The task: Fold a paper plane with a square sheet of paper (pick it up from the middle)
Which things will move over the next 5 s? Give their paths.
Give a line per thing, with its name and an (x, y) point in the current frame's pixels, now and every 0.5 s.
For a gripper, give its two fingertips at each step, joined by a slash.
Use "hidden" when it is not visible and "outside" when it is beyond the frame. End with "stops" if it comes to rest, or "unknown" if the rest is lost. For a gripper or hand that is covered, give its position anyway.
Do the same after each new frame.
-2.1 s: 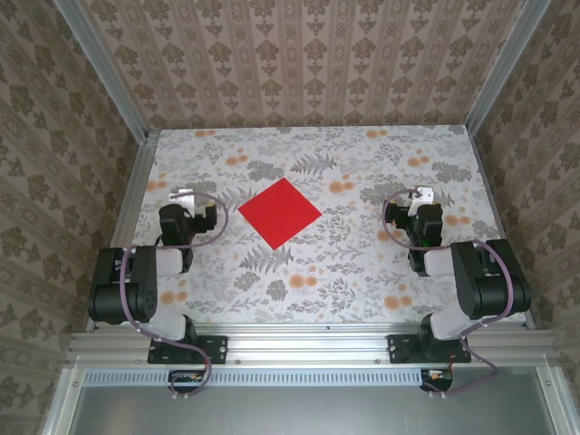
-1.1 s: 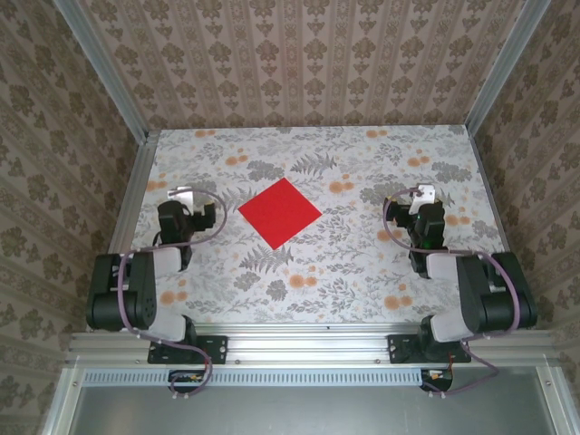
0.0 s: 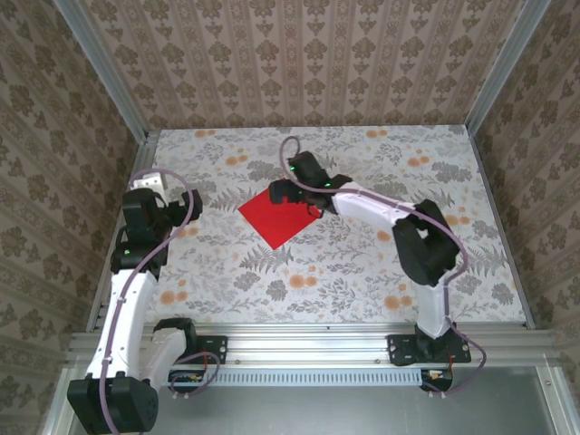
red paper sheet: (280, 213) (288, 219) (297, 225) (315, 237) (315, 237) (315, 237) (316, 237) (320, 235) (315, 228) (307, 220) (313, 235)
robot's left gripper: (156, 202)/(191, 193) (159, 204)/(192, 195) (160, 205)/(193, 196) (160, 205)/(193, 196) (161, 206)/(193, 196) (162, 206)/(195, 197) (181, 215)/(210, 204) (223, 238)/(248, 226) (247, 234)/(262, 223) (260, 229)/(275, 218) (290, 232)/(299, 226)
robot's right gripper: (275, 191)/(305, 189) (263, 209)/(291, 204) (274, 220)/(303, 215) (301, 236)/(331, 231) (298, 228)/(328, 221) (302, 238)/(331, 230) (303, 238)/(329, 233) (310, 235)/(329, 233) (306, 227)/(313, 229) (308, 218)/(313, 222) (315, 231)/(321, 235)

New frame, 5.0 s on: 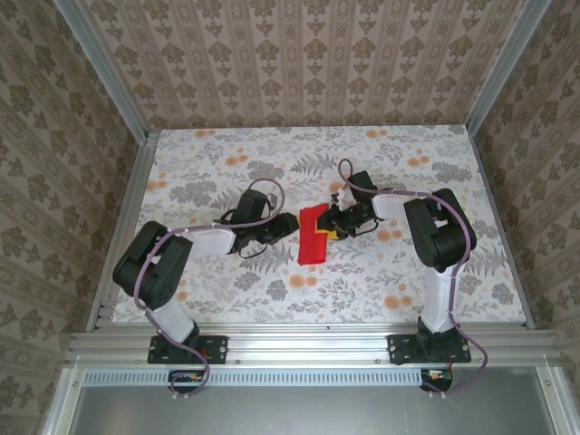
robot's left gripper: (288, 232)/(298, 226) (298, 234)/(303, 231) (301, 237)/(305, 235) (301, 241)/(303, 241) (303, 241)/(305, 240) (303, 241)/(305, 240) (303, 235)/(311, 231) (289, 226)/(301, 220) (274, 230)/(291, 221) stops
robot's right gripper: (315, 231)/(321, 235) (315, 230)/(321, 235) (316, 229)/(321, 234) (313, 225)/(323, 233) (316, 224)/(332, 228) (316, 234)/(333, 236) stops

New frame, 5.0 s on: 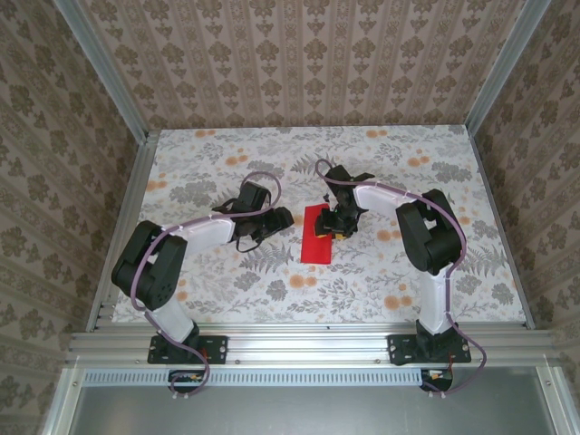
robot's left gripper: (272, 231)/(289, 222) (274, 231)/(290, 222) (284, 229)/(295, 224) (293, 231)/(301, 227) (303, 230)/(307, 228) (305, 235)/(307, 234) stops
robot's right gripper: (320, 237)/(333, 238) (320, 237)/(333, 238) (320, 237)/(333, 239) (320, 237)/(333, 239) (320, 238)/(333, 239) (320, 238)/(333, 239) (321, 233)/(335, 235) (314, 227)/(319, 228) (323, 236)/(327, 237) (321, 239)/(325, 241) (324, 247)/(327, 249)

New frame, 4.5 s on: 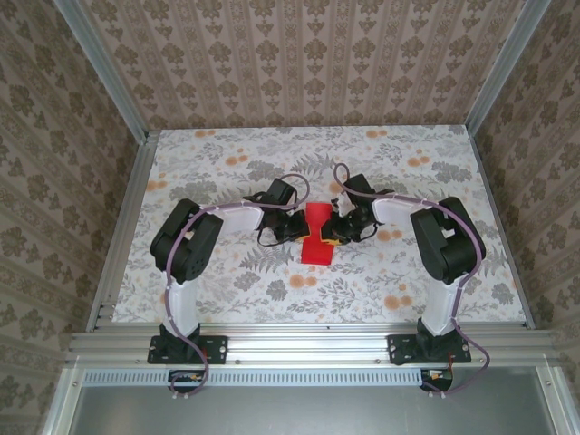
robot's right gripper: (321, 240)/(325, 241) (324, 247)/(327, 249) (327, 259)/(329, 260) (329, 262)/(330, 263) (319, 218)/(322, 220) (323, 217)/(325, 219) (324, 212)/(327, 214) (326, 204)/(328, 206) (328, 201)/(330, 203) (319, 221)/(322, 222) (328, 231)/(331, 232)

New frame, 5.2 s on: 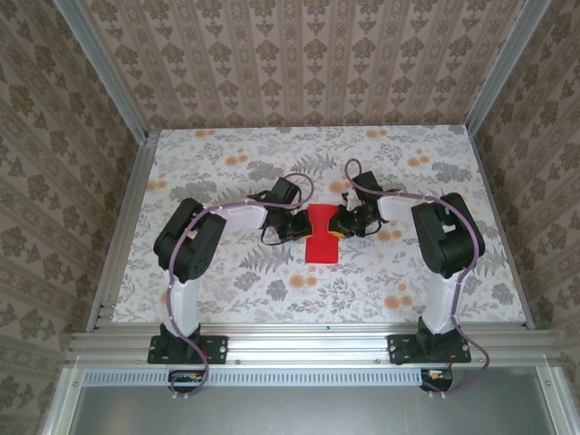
robot's left gripper: (309, 236)/(309, 236) (309, 236)/(309, 236) (309, 236)/(309, 236) (309, 236)/(309, 236) (308, 236)/(308, 235) (310, 236)/(314, 234) (308, 242)/(310, 241) (308, 241)/(310, 240) (320, 240)/(322, 239) (319, 249)/(319, 249) (316, 250)/(317, 249)
robot's right gripper: (328, 231)/(330, 232) (331, 246)/(333, 247) (328, 247)/(330, 248) (333, 258)/(335, 259) (331, 264)/(332, 265) (319, 260)/(321, 261) (315, 238)/(317, 239) (318, 231)/(320, 233) (323, 232)/(325, 233) (324, 230)/(324, 231) (326, 237)/(326, 237)

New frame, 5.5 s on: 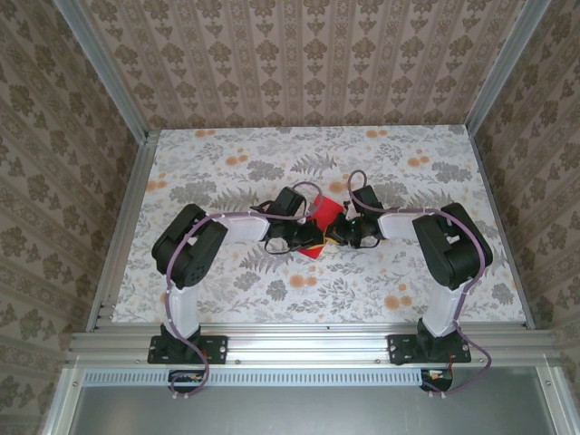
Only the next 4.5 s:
robot's left gripper: (322, 244)/(323, 244) (321, 251)/(321, 251) (319, 252)/(319, 252) (319, 253)/(319, 252) (318, 254)/(318, 254) (316, 256)/(316, 256) (315, 256)/(318, 256) (313, 259)/(315, 259) (306, 263)/(309, 262) (267, 228)/(282, 221)
robot's right gripper: (325, 237)/(326, 238) (326, 237)/(326, 237) (328, 231)/(328, 231) (338, 217)/(338, 217) (346, 201)/(347, 202) (341, 205)/(341, 206) (328, 228)/(329, 228) (327, 226)/(328, 227) (327, 225)/(327, 226) (321, 217)/(329, 220)

